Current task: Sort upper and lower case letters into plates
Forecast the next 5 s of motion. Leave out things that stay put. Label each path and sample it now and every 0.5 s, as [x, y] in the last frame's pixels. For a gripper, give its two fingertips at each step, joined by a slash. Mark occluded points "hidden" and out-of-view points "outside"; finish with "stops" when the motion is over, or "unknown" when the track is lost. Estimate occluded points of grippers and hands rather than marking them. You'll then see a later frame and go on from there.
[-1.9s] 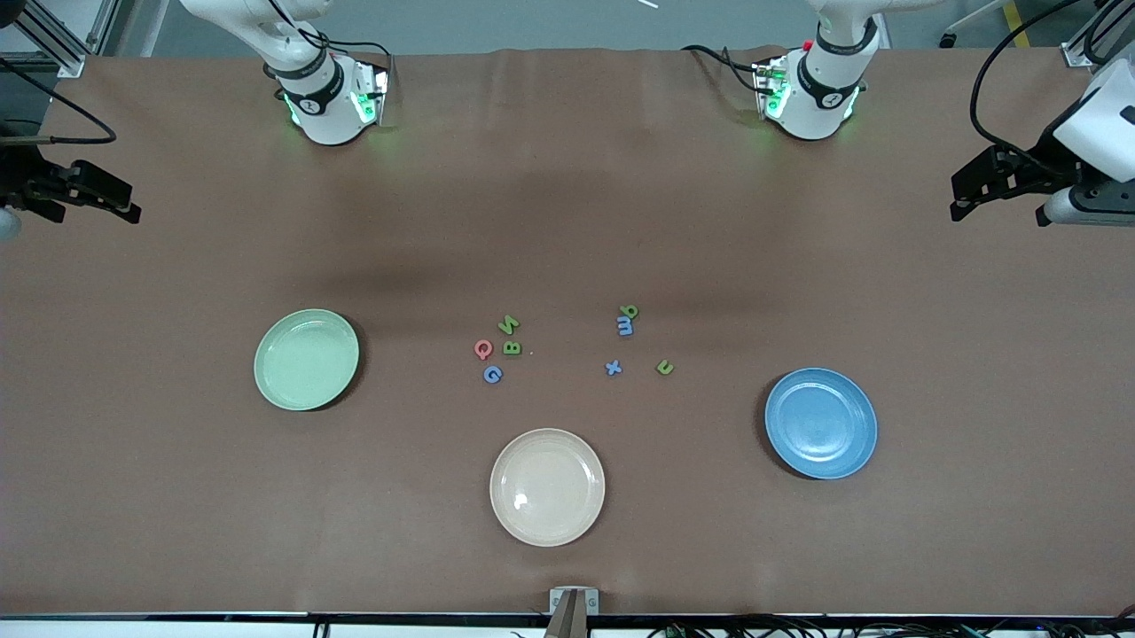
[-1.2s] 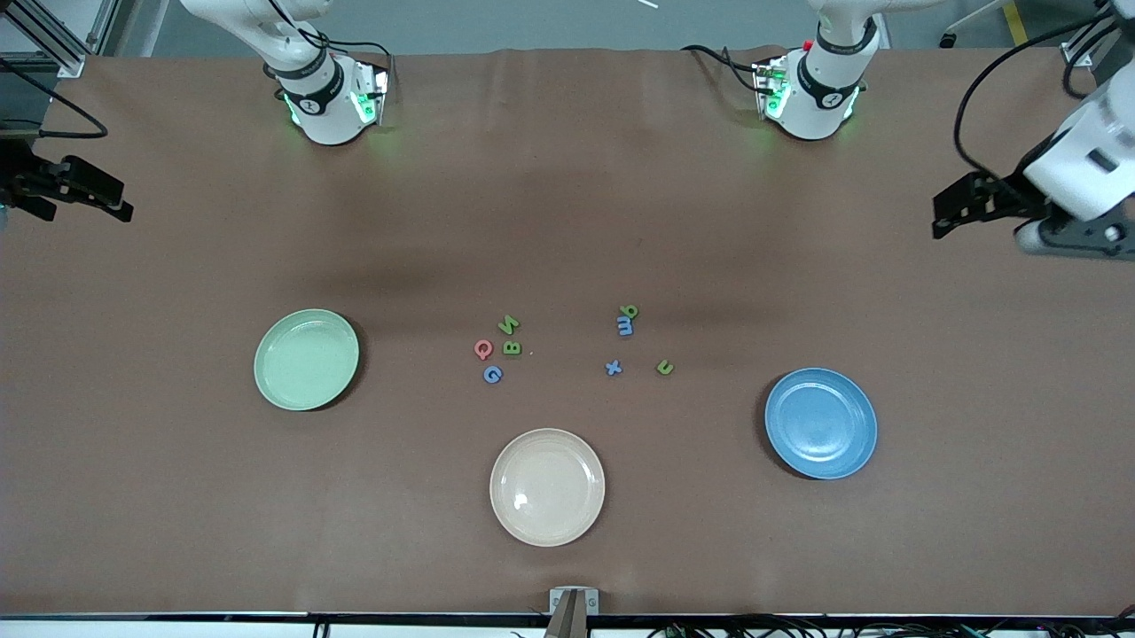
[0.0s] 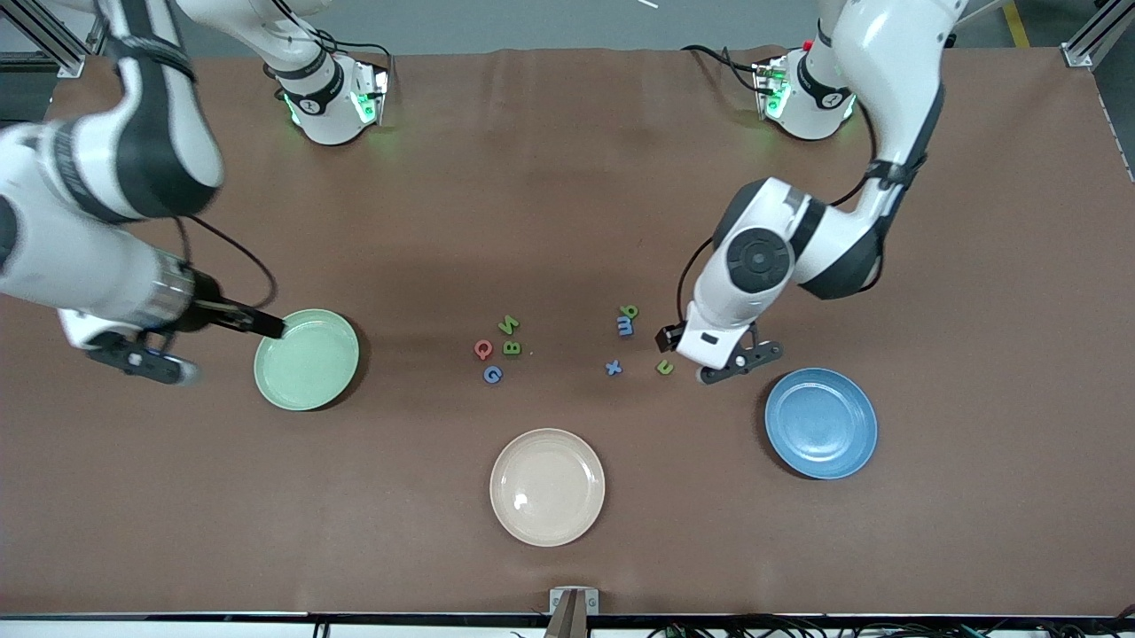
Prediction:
blue letter G: [493, 374] [493, 374] [493, 374] [493, 374] [493, 374] [493, 374] hidden hidden hidden [319, 340] [319, 340]
green letter u: [665, 367] hidden hidden hidden hidden hidden hidden hidden hidden [816, 418] [816, 418]
robot's left gripper: [672, 347]/[716, 330] [657, 373]/[688, 349] [654, 375]/[679, 353] [656, 373]/[678, 355] [651, 373]/[669, 357] [659, 375]/[668, 367] [704, 409]/[713, 401] [801, 430]/[813, 423] [804, 423]/[832, 405] [697, 399]/[741, 379] [616, 377]/[653, 360]
robot's right gripper: [231, 316]/[284, 332] [355, 352]/[398, 377] [429, 368]/[466, 394] [460, 368]/[494, 393] [480, 364]/[505, 383] [487, 368]/[500, 378] [450, 372]/[463, 381] [330, 361]/[346, 367] [301, 337]/[316, 340] [302, 334]/[320, 338] [301, 336]/[342, 347]

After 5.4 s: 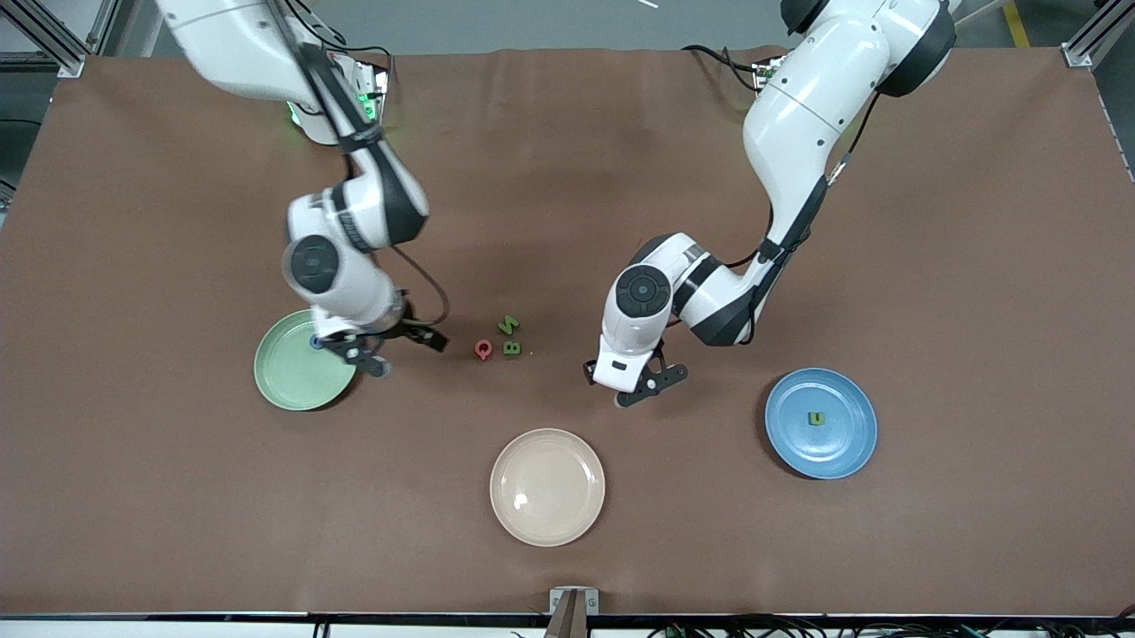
red letter Q: [482, 349] hidden hidden hidden hidden hidden hidden hidden hidden [335, 356] hidden
robot's left gripper: [601, 380]/[635, 363] [602, 378]/[629, 363] [607, 375]/[624, 366] [633, 394]/[645, 387] [717, 421]/[730, 414] [798, 431]/[811, 425] [789, 433]/[826, 418] [719, 404]/[760, 385] [640, 352]/[676, 342] [614, 338]/[649, 333] [612, 338]/[642, 334]
robot's right gripper: [397, 324]/[436, 344] [456, 331]/[492, 355] [460, 335]/[494, 357] [473, 339]/[499, 355] [480, 345]/[494, 353] [431, 354]/[446, 362] [299, 353]/[316, 358] [311, 348]/[328, 351] [325, 352]/[342, 355] [307, 345]/[350, 354] [411, 324]/[452, 345]

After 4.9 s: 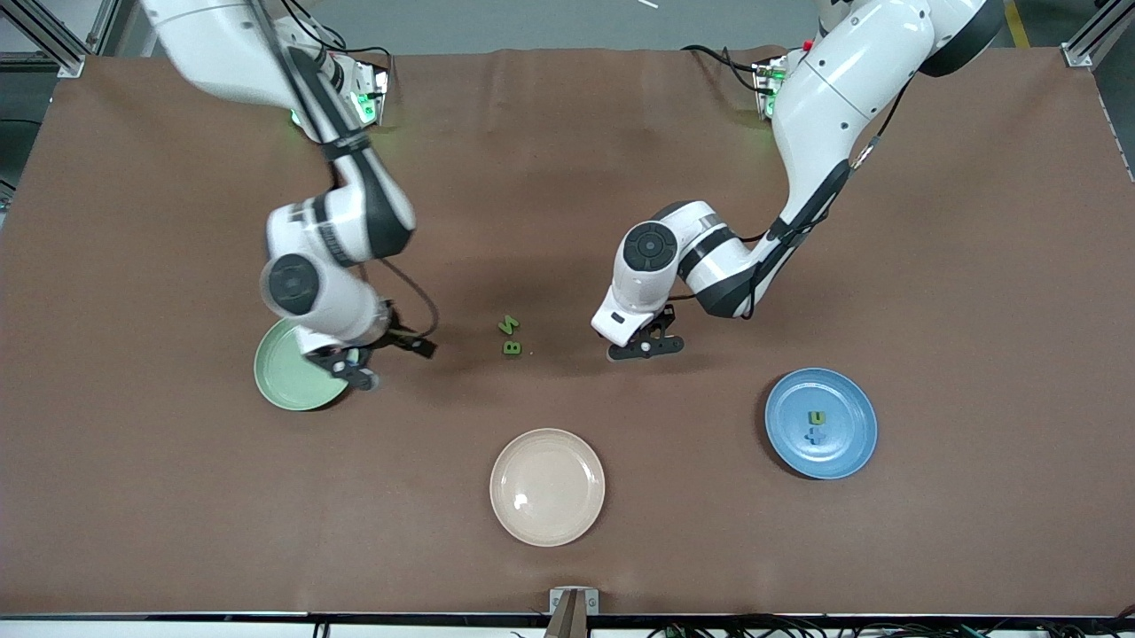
robot's left gripper: [614, 338]/[644, 334] [610, 337]/[638, 333] [611, 332]/[632, 330] [623, 343]/[636, 341] [705, 387]/[719, 384] [794, 410]/[809, 408] [791, 408]/[805, 405] [772, 410]/[814, 402] [694, 371]/[730, 356] [640, 338]/[670, 318] [615, 317]/[640, 295]
robot's right gripper: [386, 328]/[428, 348] [464, 325]/[498, 351] [485, 328]/[514, 357] [500, 331]/[525, 357] [504, 335]/[525, 355] [506, 341]/[521, 355] [503, 345]/[516, 357] [434, 360]/[449, 371] [316, 357]/[334, 364] [268, 356]/[285, 361] [274, 355]/[291, 360]

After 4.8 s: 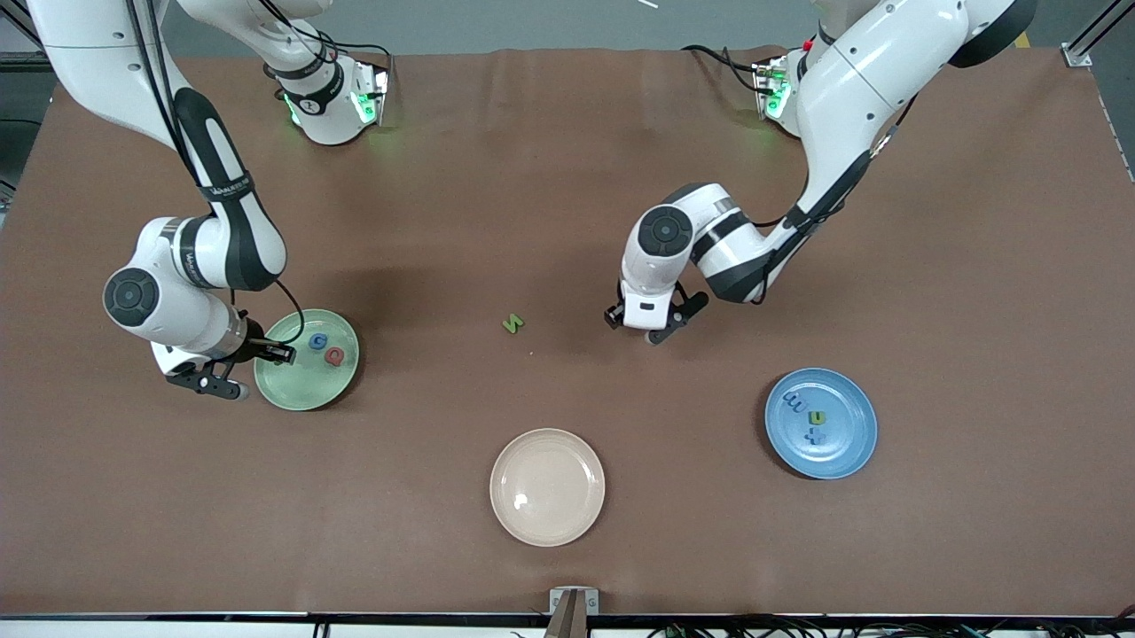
robot's left gripper: [619, 322]/[646, 301] [617, 319]/[639, 296] [618, 318]/[637, 297] [617, 318]/[635, 299] [621, 319]/[635, 304] [626, 332]/[634, 324] [672, 380]/[682, 371] [762, 409]/[775, 402] [834, 419]/[847, 415] [847, 422]/[862, 418] [842, 438]/[888, 423]
robot's right gripper: [273, 355]/[291, 359] [277, 357]/[294, 361] [281, 356]/[298, 360] [283, 355]/[302, 360] [281, 347]/[323, 360] [394, 324]/[433, 347] [466, 316]/[499, 343] [494, 306]/[526, 332] [501, 312]/[523, 329] [507, 317]/[519, 327] [472, 344]/[485, 354]

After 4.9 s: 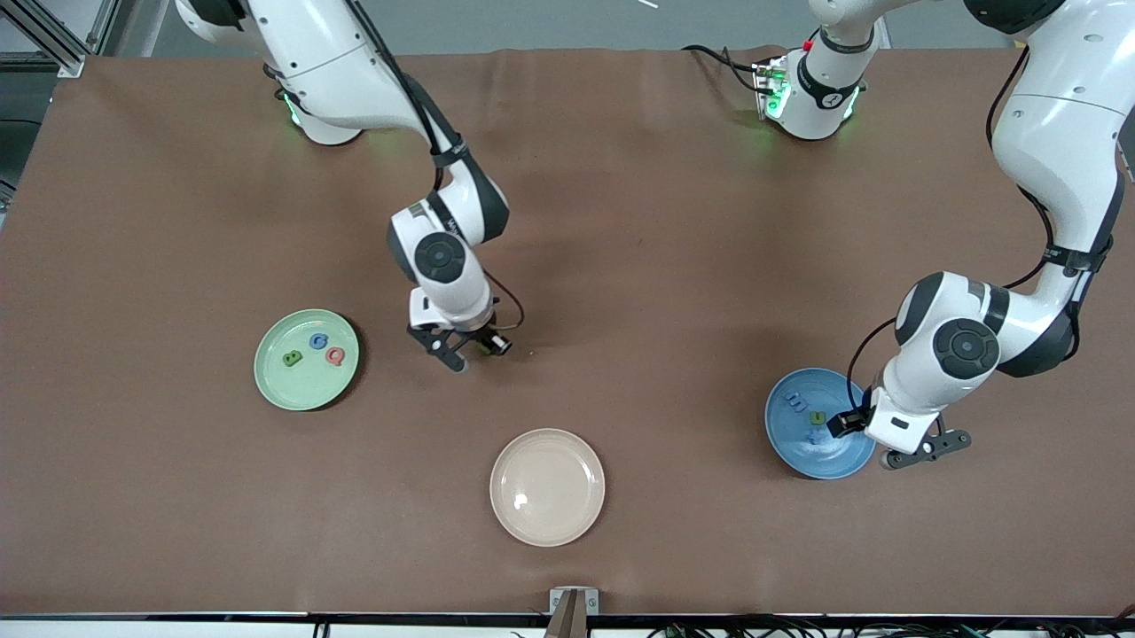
robot's left gripper: [842, 434]/[882, 421] [867, 448]/[920, 435] [887, 429]/[944, 413] [908, 375]/[973, 363] [930, 309]/[1002, 302] [963, 237]/[1040, 233] [964, 206]/[1042, 201] stops
robot's right gripper: [483, 338]/[495, 347] [384, 358]/[399, 366] [296, 368]/[312, 373] [293, 373]/[309, 377] [301, 371]/[316, 375] [300, 370]/[321, 376] [264, 361]/[310, 373] [210, 329]/[264, 336] [131, 313]/[194, 317] [91, 310]/[156, 315] [86, 313]/[152, 317]

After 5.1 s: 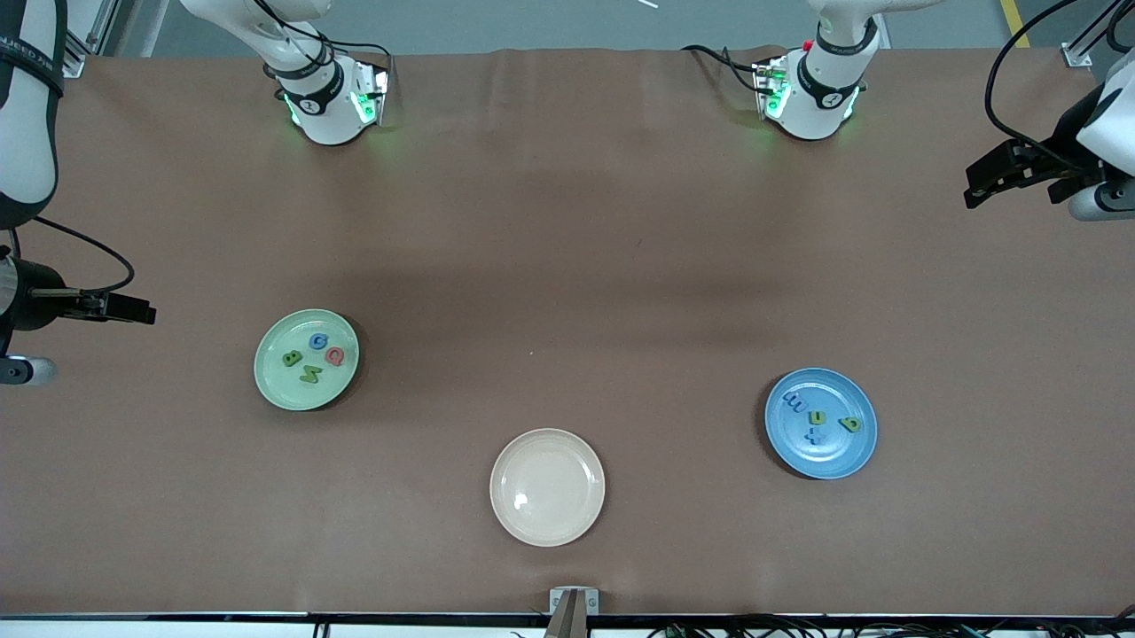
robot's right gripper: [86, 313]/[152, 317] [83, 313]/[149, 317] [67, 296]/[136, 300] [56, 253]/[125, 257] [48, 217]/[118, 221] [45, 208]/[116, 211] stops

